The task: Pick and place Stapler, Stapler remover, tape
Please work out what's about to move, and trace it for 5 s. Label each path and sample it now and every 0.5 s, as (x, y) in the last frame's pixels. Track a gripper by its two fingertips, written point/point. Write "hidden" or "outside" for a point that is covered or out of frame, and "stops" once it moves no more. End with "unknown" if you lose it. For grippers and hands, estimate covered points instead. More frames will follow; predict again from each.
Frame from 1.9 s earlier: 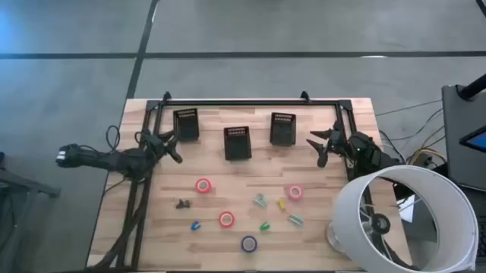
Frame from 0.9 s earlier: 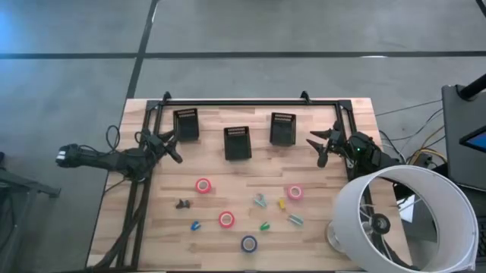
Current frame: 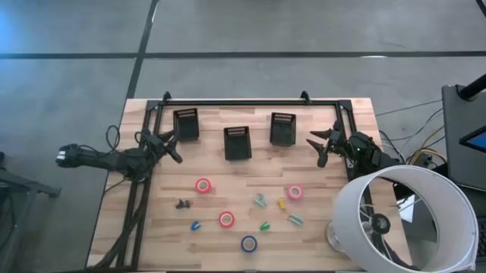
robot's left gripper: (178, 131)/(181, 133) (178, 131)/(181, 133) (178, 131)/(181, 133) (178, 131)/(181, 133) (178, 131)/(181, 134) (187, 138)/(190, 143) (198, 143)/(200, 152) (211, 176)/(212, 186) (205, 211)/(206, 221) (195, 223)/(198, 231) (195, 223)/(198, 231)
robot's right gripper: (306, 140)/(310, 133) (306, 140)/(310, 133) (306, 140)/(310, 133) (306, 140)/(310, 133) (309, 132)/(312, 126) (311, 129)/(314, 123) (313, 128)/(316, 121) (315, 126)/(318, 118) (309, 131)/(312, 123) (299, 140)/(300, 132) (290, 142)/(290, 134)

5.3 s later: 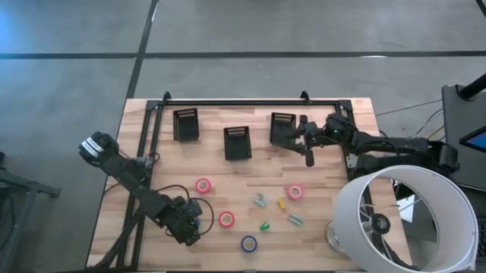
robot's left gripper: (194, 222)/(197, 230) (200, 213)/(204, 221) (205, 213)/(202, 224) (202, 215)/(199, 225) (204, 216)/(199, 225) (203, 219)/(201, 223) (206, 204)/(205, 209) (190, 152)/(192, 156) (182, 130)/(185, 133) (183, 128)/(187, 133) (183, 123)/(189, 130)
robot's right gripper: (281, 147)/(281, 139) (262, 152)/(261, 144) (256, 153)/(254, 145) (257, 172)/(254, 164) (258, 182)/(254, 174) (258, 183)/(254, 174) (258, 183)/(254, 174) (258, 182)/(254, 174) (258, 182)/(254, 174) (257, 180)/(253, 172) (257, 184)/(253, 176)

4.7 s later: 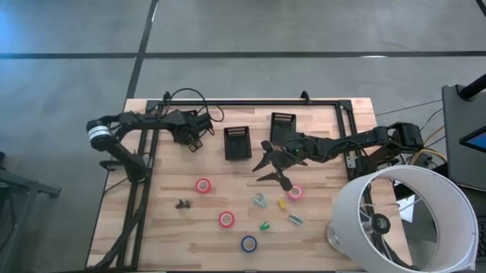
small yellow stapler: (282, 204) (282, 204) hidden hidden hidden hidden hidden hidden hidden hidden (238, 155)
robot's left gripper: (182, 127)/(187, 134) (189, 124)/(195, 130) (213, 133)/(218, 141) (216, 133)/(220, 141) (216, 133)/(220, 141) (216, 133)/(220, 141) (217, 133)/(220, 141) (217, 133)/(220, 141) (216, 133)/(220, 141) (220, 143)/(222, 151) (227, 162)/(227, 170)
robot's right gripper: (256, 180)/(253, 172) (256, 187)/(253, 179) (277, 198)/(278, 190) (283, 201)/(286, 194) (280, 205)/(283, 198) (283, 207)/(285, 200) (288, 208)/(289, 201) (290, 209)/(290, 201) (290, 206)/(291, 203) (264, 197)/(264, 194) (236, 163)/(237, 159)

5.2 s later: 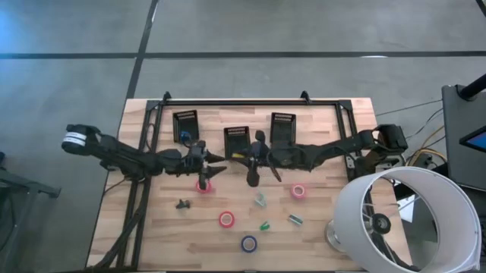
small yellow stapler: (238, 155) (236, 157) (237, 158) (238, 160) (235, 154) (226, 136) hidden hidden hidden hidden hidden
robot's left gripper: (226, 159)/(227, 167) (239, 157)/(240, 166) (239, 159)/(240, 163) (239, 160)/(240, 164) (237, 153)/(239, 157) (214, 130)/(217, 133) (182, 122)/(186, 124) (184, 122)/(187, 125) (182, 118)/(189, 124) (194, 118)/(200, 124) (208, 134)/(213, 142)
robot's right gripper: (232, 157)/(233, 154) (231, 158)/(232, 155) (231, 159)/(232, 156) (232, 162)/(233, 153) (238, 160)/(241, 148) (253, 168)/(256, 157) (251, 170)/(254, 159) (251, 170)/(254, 159) (251, 170)/(254, 159) (255, 181)/(256, 170) (269, 214)/(266, 203)

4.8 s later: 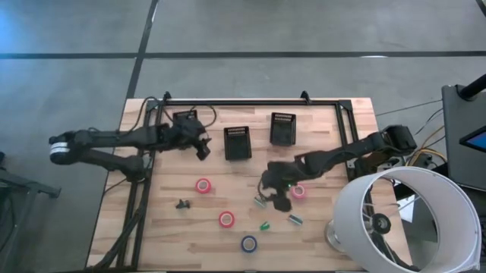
small green stapler: (264, 226) (263, 228) (260, 229) (257, 231) (257, 231) (256, 232) (256, 232) (255, 230) (254, 223) (251, 216) (249, 209)
lamp with white shade: (403, 222) (403, 226) (403, 228) (403, 230) (403, 233) (403, 233) (403, 233) (403, 233) (403, 230) (403, 226) (403, 224)
robot's left gripper: (205, 131)/(210, 138) (210, 137)/(215, 144) (212, 139)/(217, 147) (213, 141)/(217, 148) (213, 141)/(218, 149) (214, 142)/(218, 150) (214, 142)/(218, 150) (214, 142)/(218, 150) (214, 143)/(218, 150) (227, 171)/(228, 180) (226, 188)/(225, 197)
robot's right gripper: (265, 202)/(264, 191) (272, 233)/(268, 222) (268, 230)/(264, 219) (264, 232)/(260, 221) (263, 238)/(258, 226) (262, 237)/(257, 226) (261, 237)/(256, 226) (260, 234)/(258, 228) (258, 223)/(256, 219) (256, 218)/(255, 215) (253, 210)/(252, 207)

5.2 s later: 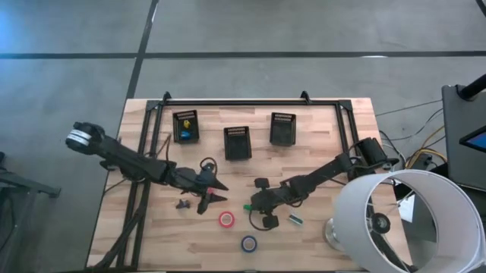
small green stapler: (248, 207) (247, 206) (246, 206) (243, 202) (239, 195) (235, 190) hidden hidden hidden hidden hidden
robot's left gripper: (228, 190)/(227, 199) (244, 201)/(243, 211) (246, 203)/(245, 212) (245, 205)/(245, 208) (246, 204)/(246, 207) (231, 180)/(232, 183) (199, 142)/(201, 145) (187, 133)/(189, 135) (190, 133)/(192, 136) (188, 130)/(193, 135) (190, 125)/(194, 128)
robot's right gripper: (252, 208)/(252, 206) (252, 207)/(251, 204) (251, 207)/(251, 204) (250, 207)/(249, 205) (250, 209)/(248, 201) (261, 194)/(260, 184) (272, 179)/(272, 172) (272, 170)/(272, 163) (272, 170)/(272, 164) (269, 169)/(269, 163) (263, 168)/(264, 161)

